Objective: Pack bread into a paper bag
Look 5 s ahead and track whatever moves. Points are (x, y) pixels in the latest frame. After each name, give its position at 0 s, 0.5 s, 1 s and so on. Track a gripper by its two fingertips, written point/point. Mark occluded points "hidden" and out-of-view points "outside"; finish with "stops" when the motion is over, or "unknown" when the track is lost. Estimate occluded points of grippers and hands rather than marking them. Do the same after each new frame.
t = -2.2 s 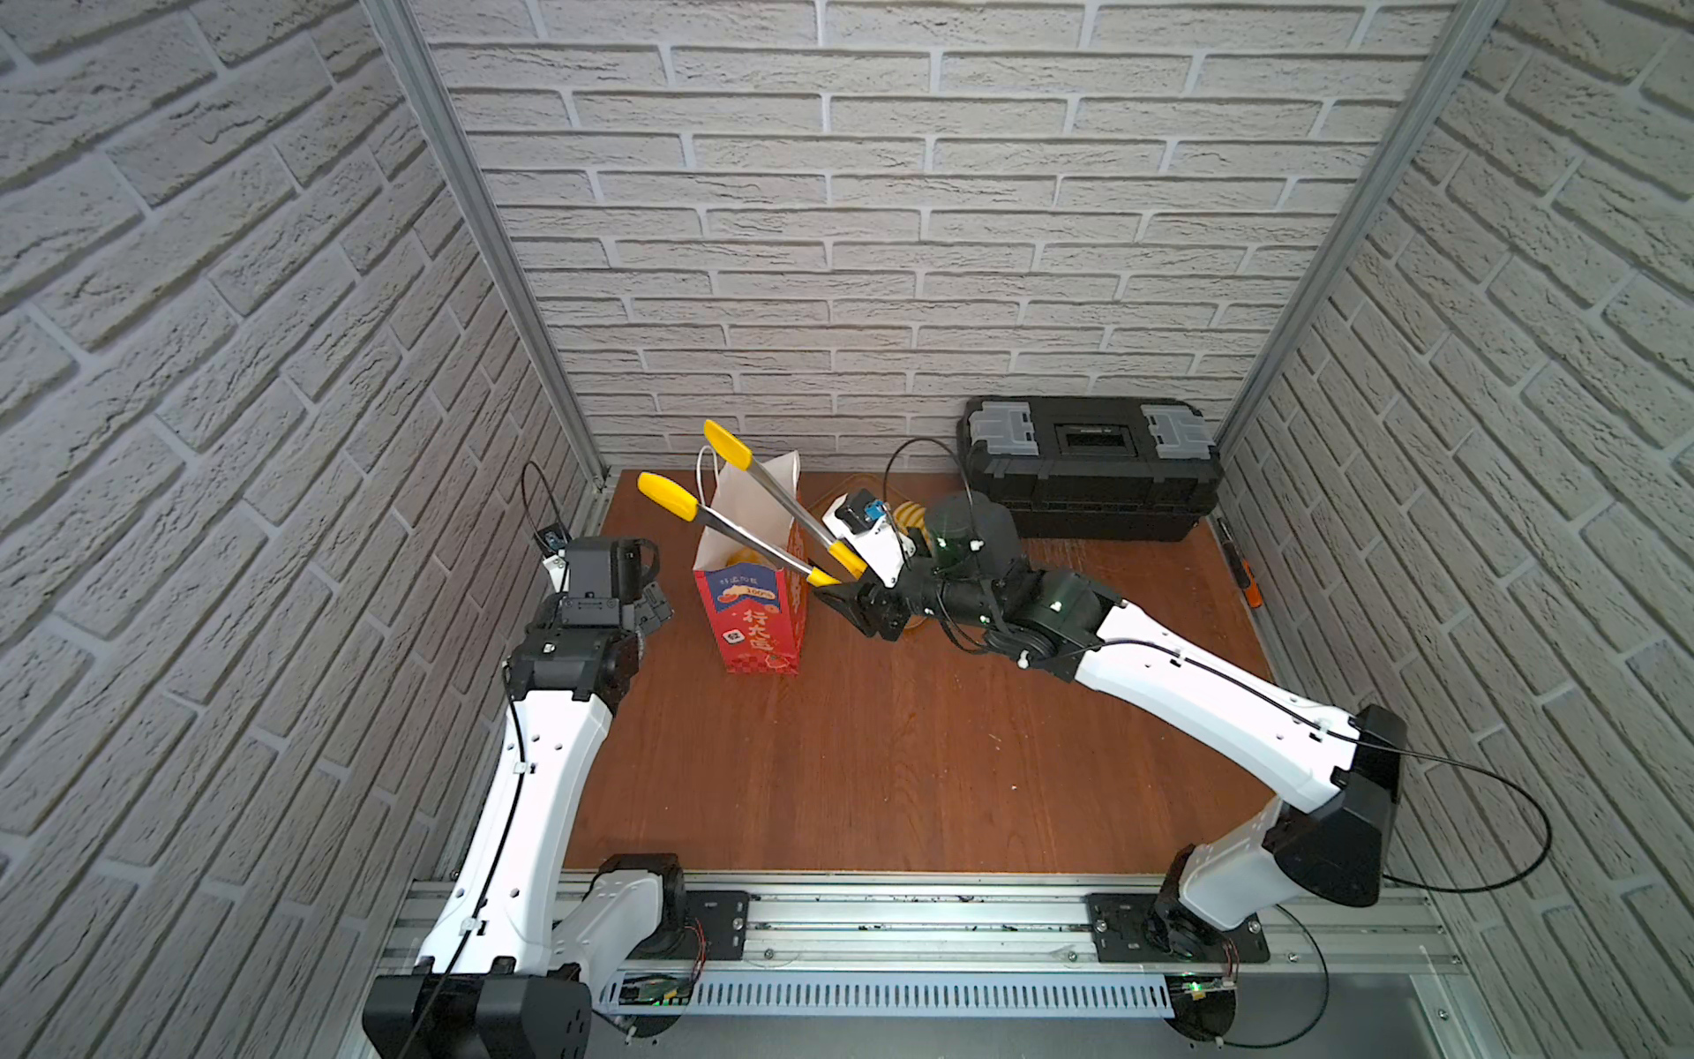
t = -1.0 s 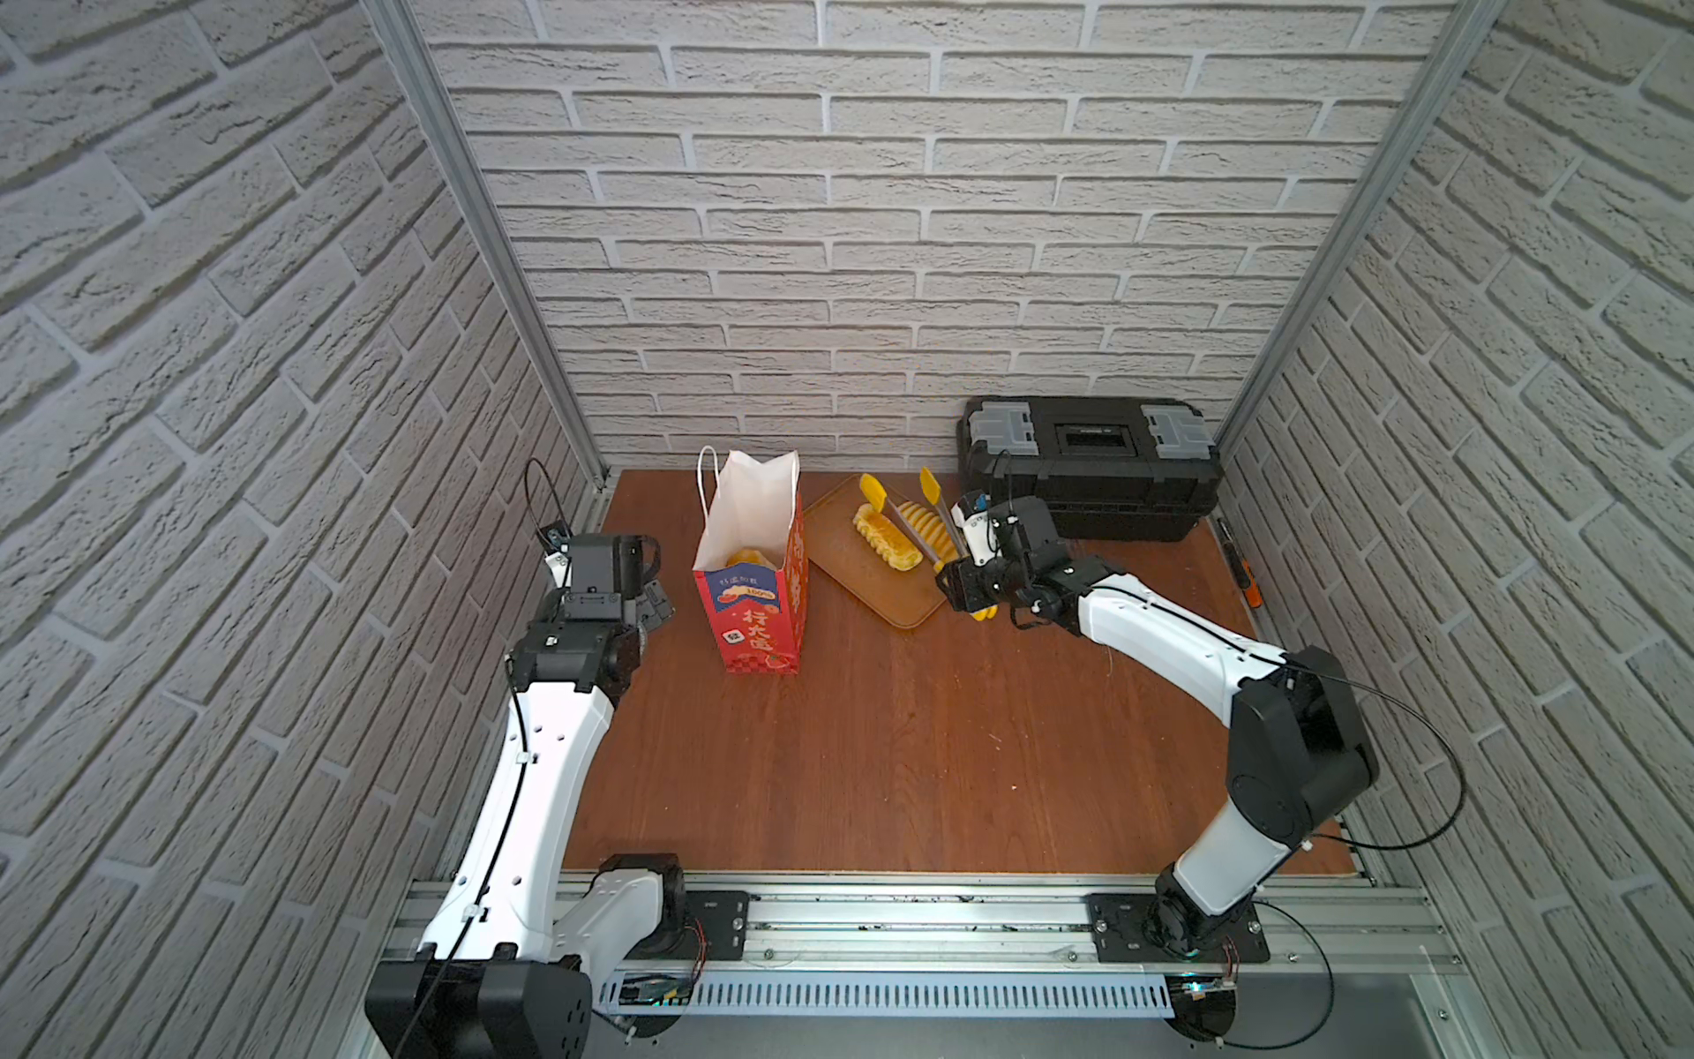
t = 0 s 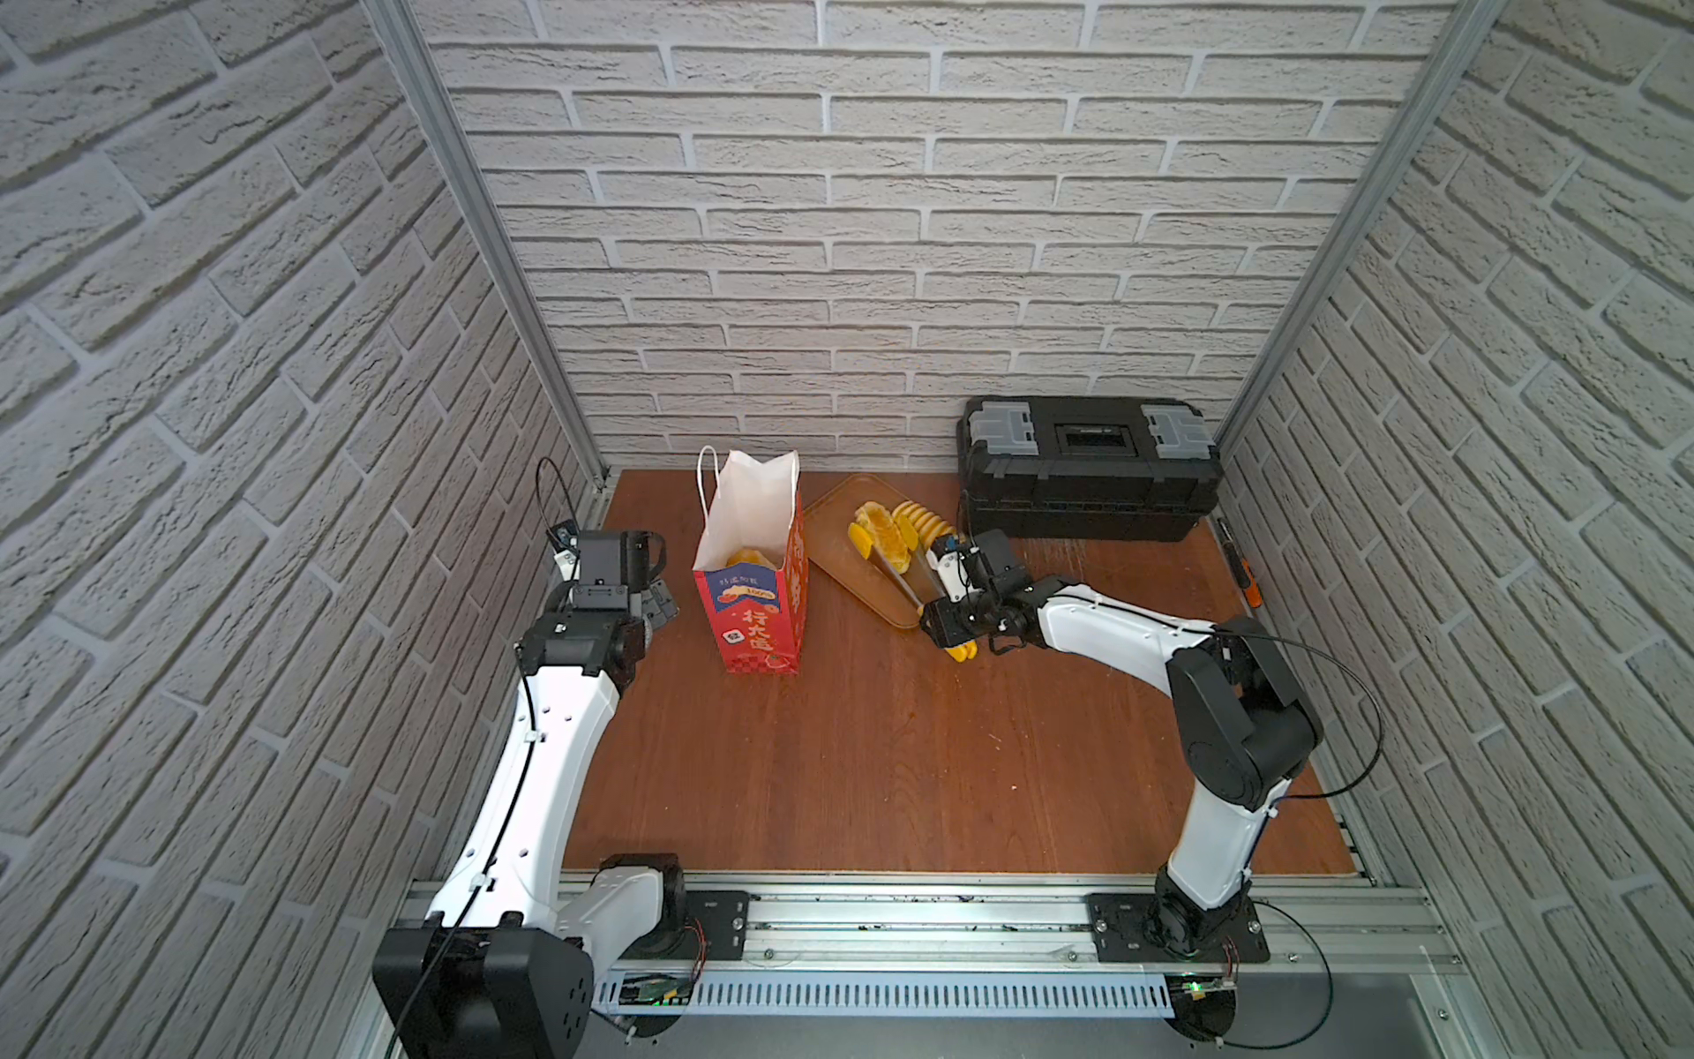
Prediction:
yellow-tipped metal tongs: (916, 582) (908, 598) (908, 596) (924, 570) (930, 531) (858, 514) (851, 549) (844, 584) (838, 608) (831, 591) (906, 524)
oblong golden bread with topping: (879, 532) (868, 532) (863, 529) (875, 490) (872, 428) (773, 387) (767, 435) (762, 483) (753, 526) (732, 546) (727, 555)
right gripper: (924, 620)/(948, 604) (918, 627)/(940, 614) (918, 625)/(937, 612) (934, 606)/(955, 592) (948, 581)/(974, 566) (908, 585)/(945, 561) (891, 610)/(920, 586) (874, 634)/(896, 610) (860, 652)/(875, 628) (856, 641)/(872, 618) (927, 589)/(954, 575)

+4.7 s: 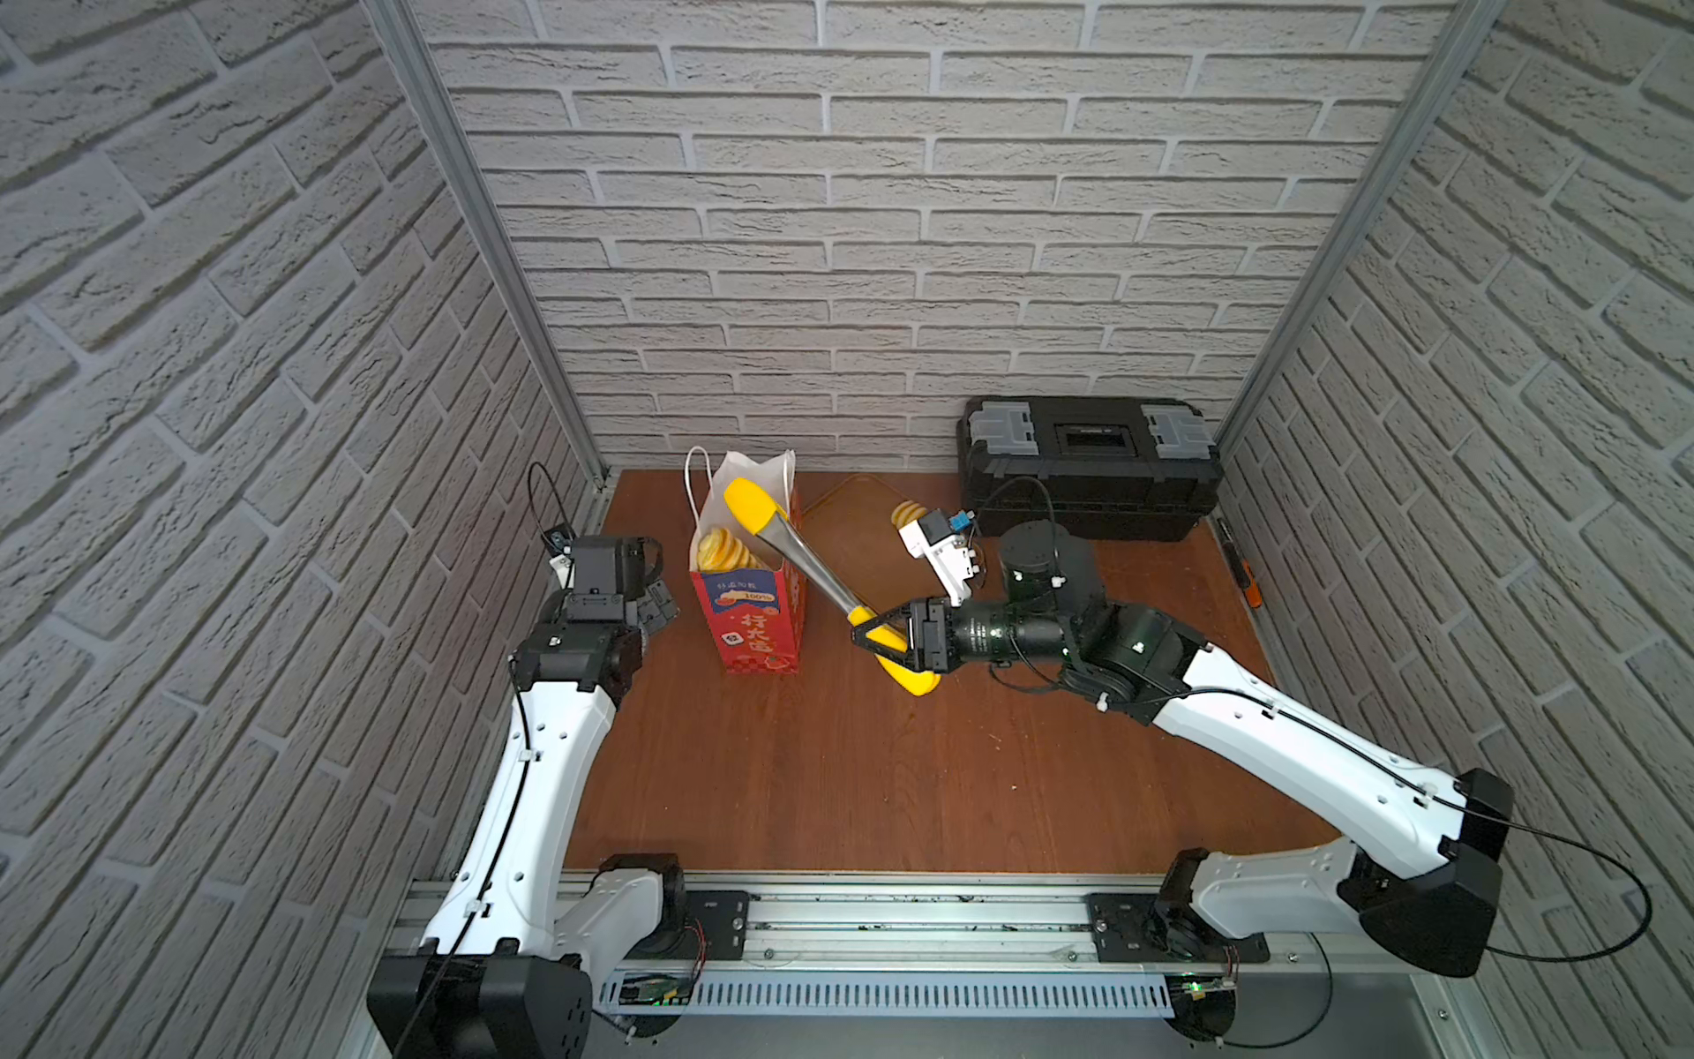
yellow-tipped metal tongs: (826, 582) (959, 484) (984, 540) (978, 564) (966, 560) (968, 567) (963, 569) (961, 569) (950, 471) (913, 487) (842, 516)
ridged striped bread roll: (926, 532) (926, 532) (926, 532) (922, 528) (919, 525) (918, 522) (915, 522) (913, 522) (889, 424) (828, 426) (738, 463)
right gripper: (855, 635)/(871, 612) (974, 558)/(1009, 551) (990, 580)/(1018, 573) (979, 594)/(1003, 584) (966, 585)/(992, 572) (963, 593)/(990, 582) (963, 596)/(986, 585) (963, 596)/(985, 585) (977, 522)/(998, 508) (953, 543)/(974, 530) (892, 569)/(913, 551)

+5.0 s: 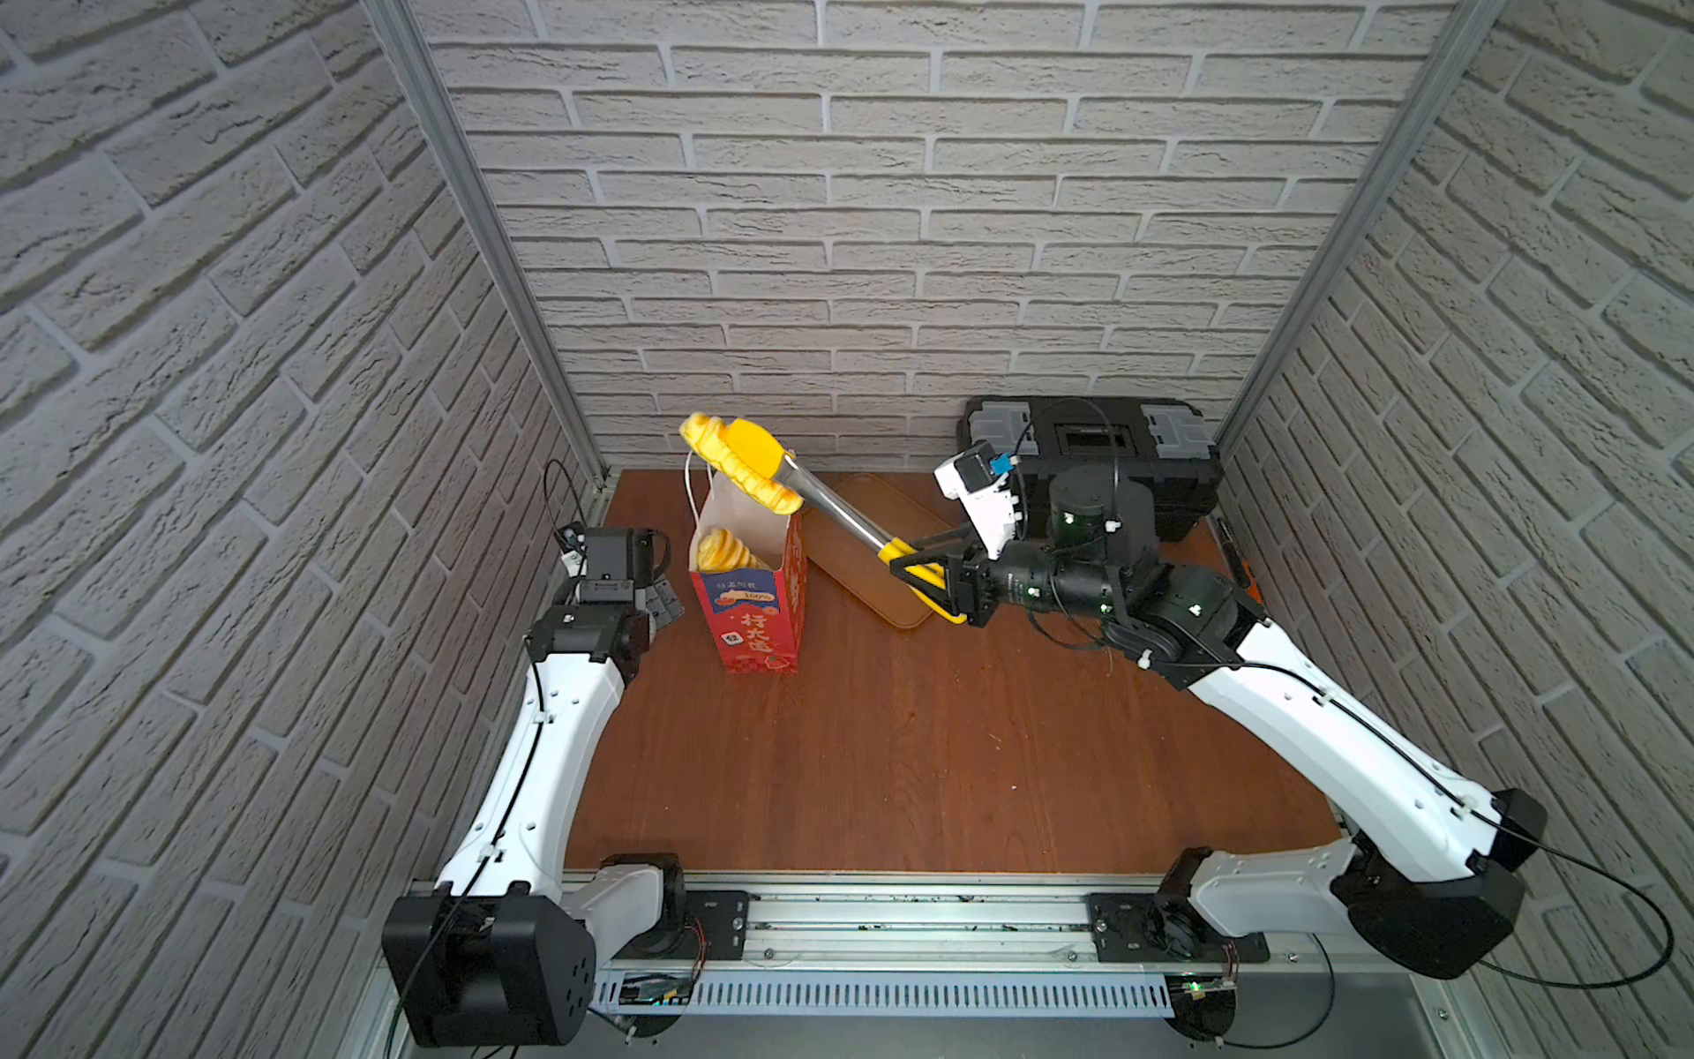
yellow-tipped metal tongs: (842, 516) (842, 540) (831, 548) (834, 535) (839, 519) (897, 535) (916, 633) (901, 620) (886, 607) stops
ridged striped bread roll: (738, 463) (754, 492) (752, 508) (750, 522) stops
right gripper: (892, 569)/(913, 551) (884, 582)/(905, 567) (873, 588)/(895, 572) (873, 576)/(896, 560) (879, 564)/(900, 548) (937, 585)/(956, 572) (953, 667)/(969, 651) (940, 654)/(956, 638) (926, 642)/(943, 626) stops

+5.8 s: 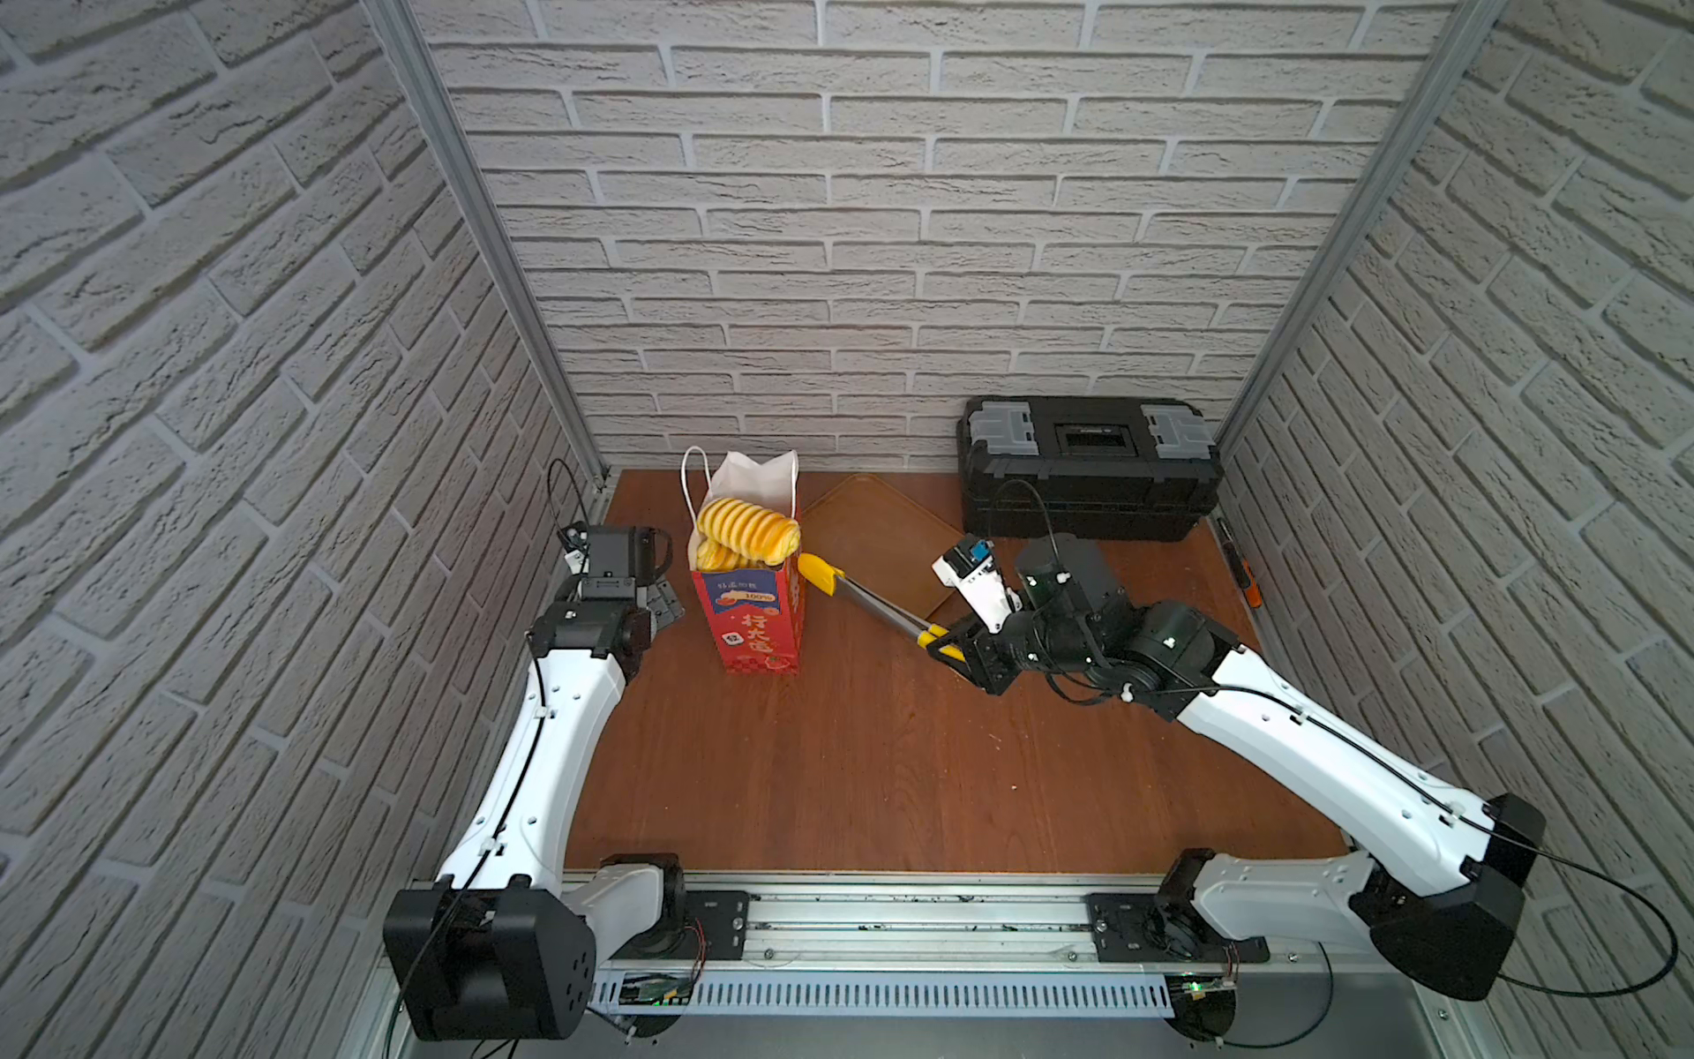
yellow-tipped metal tongs: (889, 614) (921, 568) (952, 523) (982, 510) (1008, 549) (1026, 582) (1006, 596) (987, 609) (978, 618) stops
right gripper: (929, 649)/(945, 633) (953, 612)/(972, 598) (978, 575)/(1000, 564) (996, 564)/(1020, 556) (1004, 592)/(1028, 588) (1008, 617)/(1033, 616) (992, 631)/(1021, 628) (975, 646)/(1010, 639) (979, 636)/(1013, 631) (1015, 624)/(1043, 627) (1048, 625)/(1073, 634)

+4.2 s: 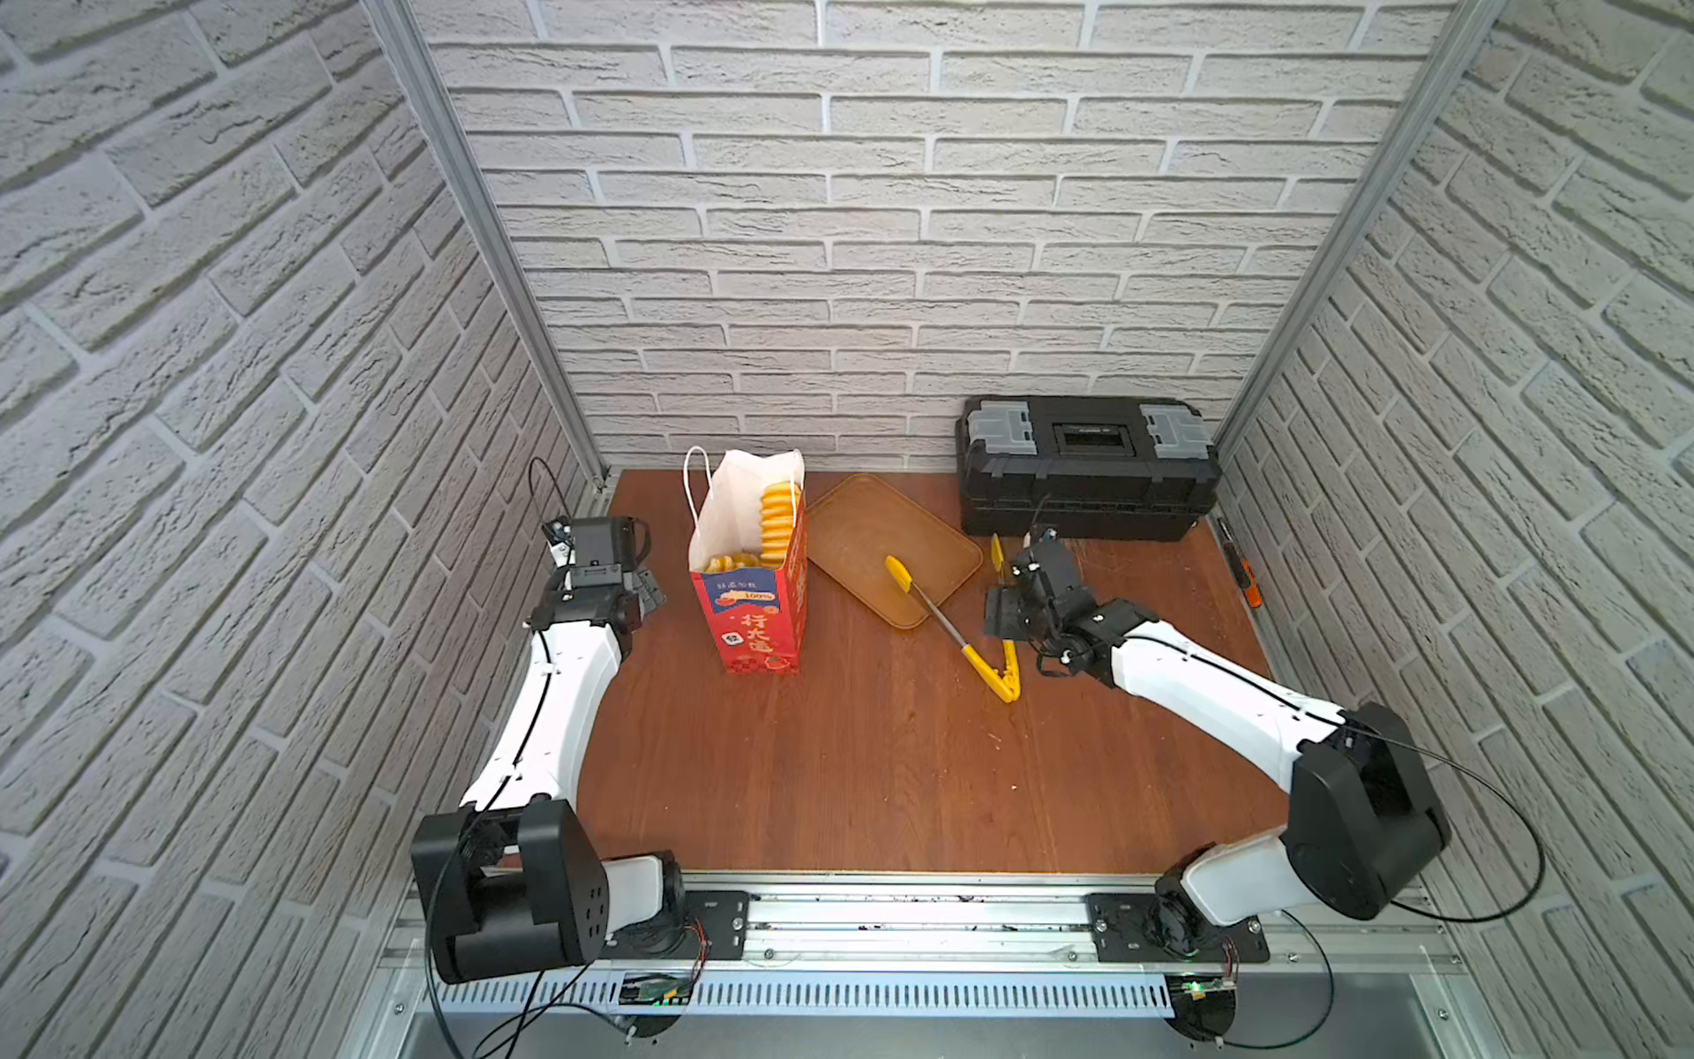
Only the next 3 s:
left gripper: (648, 612)/(664, 593) (662, 604)/(678, 588) (699, 629)/(699, 597) (707, 617)/(702, 585) (716, 660)/(711, 626) stops
right gripper: (987, 622)/(1019, 620) (1040, 625)/(1064, 633) (1054, 625)/(1080, 635) (1063, 627)/(1089, 638) (1077, 657)/(1103, 667) stops

